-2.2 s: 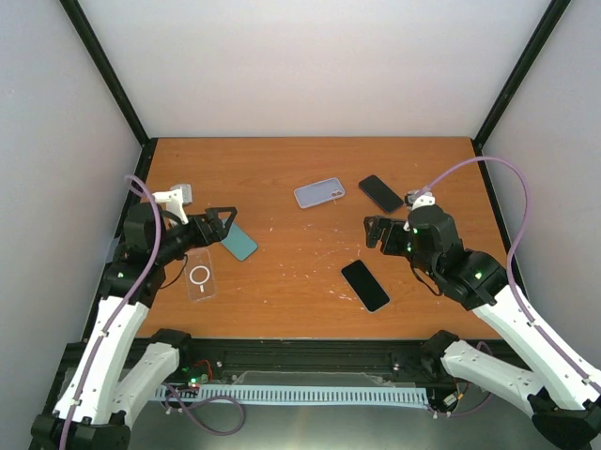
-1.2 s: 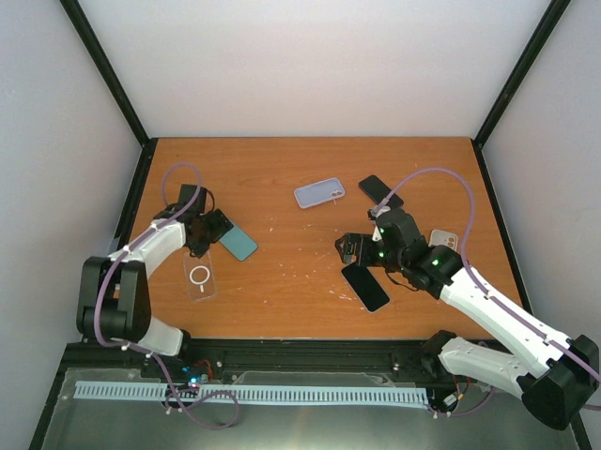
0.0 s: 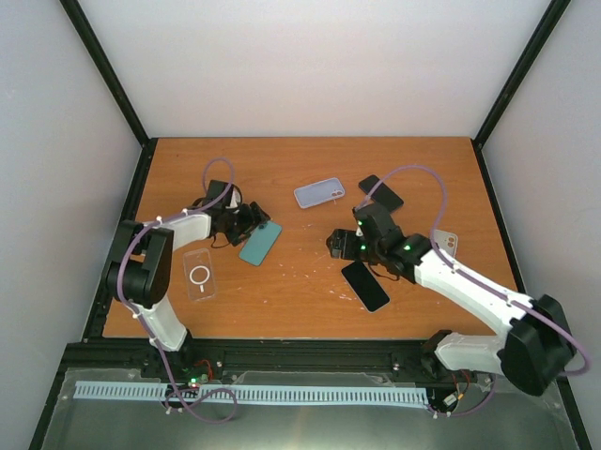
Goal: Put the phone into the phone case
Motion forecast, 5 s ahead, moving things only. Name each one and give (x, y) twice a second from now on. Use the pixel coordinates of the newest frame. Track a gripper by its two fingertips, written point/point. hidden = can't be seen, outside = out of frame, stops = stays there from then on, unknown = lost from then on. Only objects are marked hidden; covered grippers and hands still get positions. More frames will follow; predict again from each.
teal phone: (260, 243) (260, 243) (260, 243) (257, 242) (258, 242) (266, 245) (273, 248) (286, 255) (299, 263) (303, 265) (304, 272)
clear case with white ring: (199, 275) (199, 275) (199, 275) (202, 274) (206, 273) (212, 269) (218, 266) (233, 268) (251, 274) (258, 275) (264, 275)
robot's left gripper: (249, 233)/(268, 217) (190, 236)/(208, 210) (171, 269)/(189, 239) (179, 280)/(197, 251) (197, 279)/(211, 253) (191, 277)/(204, 252) (195, 270)/(209, 246) (225, 258)/(240, 238) (237, 269)/(251, 247) (249, 279)/(264, 259) (255, 256)/(268, 244)
robot's right gripper: (327, 241)/(354, 244) (288, 243)/(314, 249) (255, 235)/(284, 244) (251, 229)/(277, 235) (247, 231)/(271, 230) (243, 234)/(272, 231) (251, 237)/(276, 233) (279, 253)/(303, 246) (288, 261)/(314, 255) (290, 262)/(314, 256) (290, 272)/(312, 264)

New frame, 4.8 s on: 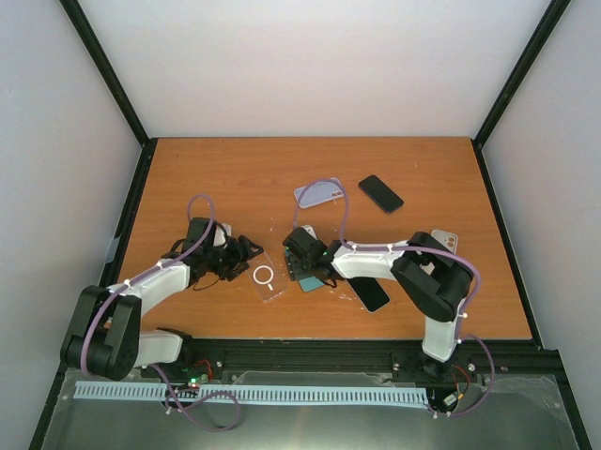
teal phone: (304, 268) (304, 274) (301, 273) (298, 273) (295, 270) (293, 271) (291, 269) (292, 267) (292, 265) (285, 261) (271, 268)
robot's left gripper: (249, 265)/(263, 250) (259, 248)/(272, 239) (267, 255)/(278, 247) (274, 256)/(282, 249) (277, 255)/(282, 250) (279, 252)/(280, 251) (277, 249)/(279, 248) (275, 248)/(276, 246) (265, 256)/(278, 237) (225, 241)/(242, 222) (232, 261)/(245, 246)
robot's right gripper: (291, 267)/(313, 260) (291, 279)/(312, 269) (287, 275)/(306, 261) (285, 277)/(303, 261) (282, 274)/(299, 258) (283, 276)/(303, 256) (285, 275)/(298, 256) (288, 273)/(296, 260) (292, 268)/(293, 266) (285, 260)/(287, 259) (265, 273)/(266, 273)

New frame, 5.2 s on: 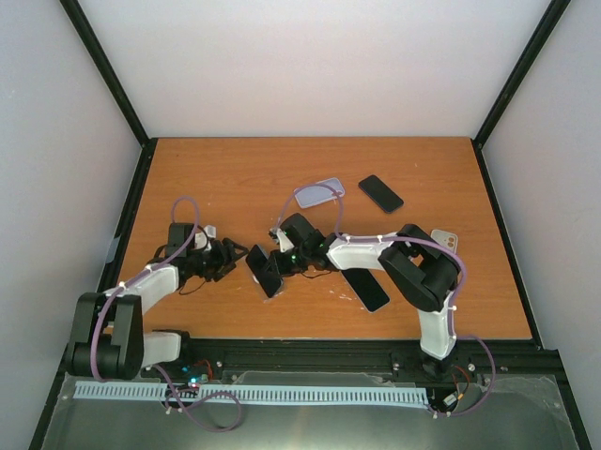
robot's left gripper: (235, 264)/(247, 250) (242, 269)/(251, 257) (252, 271)/(259, 261) (255, 272)/(262, 263) (257, 271)/(263, 263) (257, 273)/(264, 262) stops
robot's right gripper: (263, 272)/(264, 272) (260, 272)/(261, 272) (277, 269)/(286, 269) (272, 269)/(287, 269) (270, 264)/(283, 269) (268, 258)/(278, 265) (268, 262)/(276, 267) (273, 267)/(276, 269) (271, 265)/(274, 267) (271, 266)/(275, 268) (276, 269)/(277, 269)

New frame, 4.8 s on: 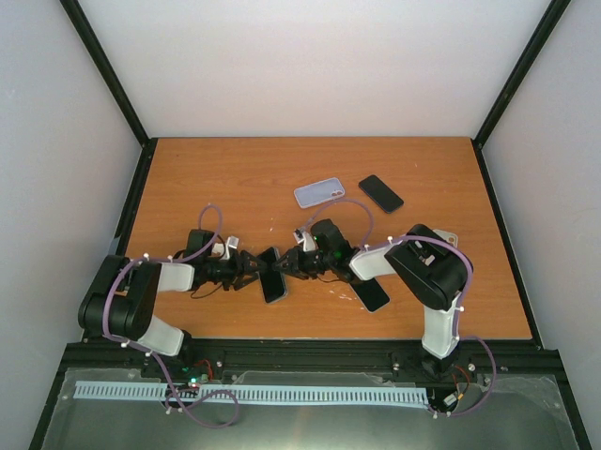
teal phone: (271, 275) (276, 272) (275, 255) (276, 254) (277, 250) (278, 251) (280, 254) (286, 264) (290, 263) (287, 251) (248, 240)
clear case with white ring: (271, 276) (276, 272) (275, 255) (276, 254) (277, 250) (278, 251) (280, 254) (286, 264) (290, 263) (287, 251) (248, 240)
robot's left gripper: (259, 276)/(267, 265) (257, 270)/(266, 259) (265, 249)/(268, 245) (268, 250)/(268, 250) (268, 247)/(268, 246) (269, 242)/(269, 241) (270, 248)/(269, 248) (278, 258)/(278, 259) (281, 255)/(281, 256) (278, 245)/(279, 244) (238, 237)/(240, 235)
robot's right gripper: (272, 267)/(277, 270) (279, 266)/(280, 267) (283, 247)/(284, 247) (283, 248)/(287, 250) (289, 262)/(293, 265) (290, 263)/(290, 263) (292, 244)/(300, 245) (290, 237)/(297, 236) (299, 236)/(300, 235) (307, 240)/(325, 238) (322, 256)/(349, 254)

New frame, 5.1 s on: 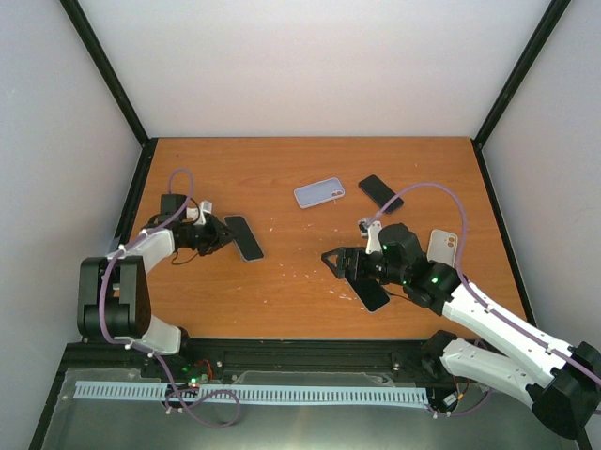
white phone case: (441, 254) (441, 254) (441, 254) (441, 254) (441, 254) (441, 254) (441, 254) (440, 254) (393, 245) (340, 264) (309, 278)
robot's left gripper: (235, 236)/(237, 234) (230, 238)/(232, 236) (221, 246)/(229, 238) (212, 236)/(233, 218) (219, 233)/(238, 220) stops
robot's right gripper: (323, 256)/(350, 254) (326, 258)/(354, 257) (330, 260)/(359, 262) (348, 253)/(378, 258) (407, 247)/(414, 249) (424, 248)/(432, 251) (425, 242)/(434, 245) (429, 240)/(430, 241) (396, 227)/(397, 227) (330, 247)/(331, 247) (293, 266)/(294, 266)

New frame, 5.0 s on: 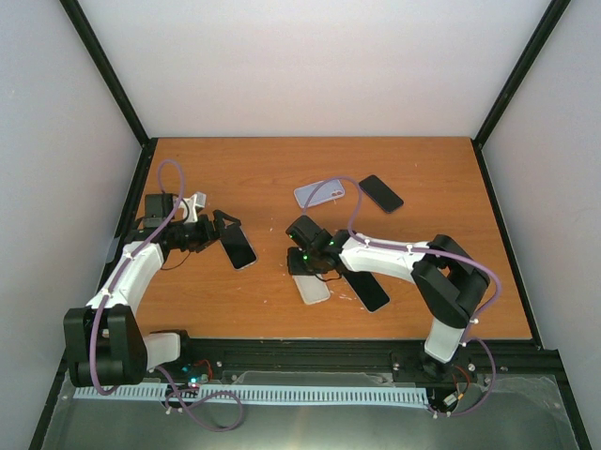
black phone: (365, 285) (365, 285) (365, 285) (365, 285) (359, 283) (351, 282) (327, 274) (306, 260) (302, 265) (302, 272) (304, 277)
robot's left gripper: (220, 235)/(239, 223) (220, 235)/(239, 223) (220, 235)/(239, 223) (220, 235)/(239, 223) (220, 235)/(239, 223) (221, 235)/(240, 223) (221, 235)/(240, 223) (221, 235)/(239, 223) (220, 235)/(239, 223) (220, 235)/(239, 223) (232, 240)/(252, 230)
robot's right gripper: (292, 266)/(294, 266) (302, 261)/(321, 256) (336, 275)/(369, 264) (345, 285)/(376, 275) (342, 283)/(368, 276) (334, 276)/(359, 272) (309, 267)/(334, 262) (290, 252)/(314, 249) (283, 262)/(307, 258) (287, 269)/(311, 263) (287, 271)/(311, 265)

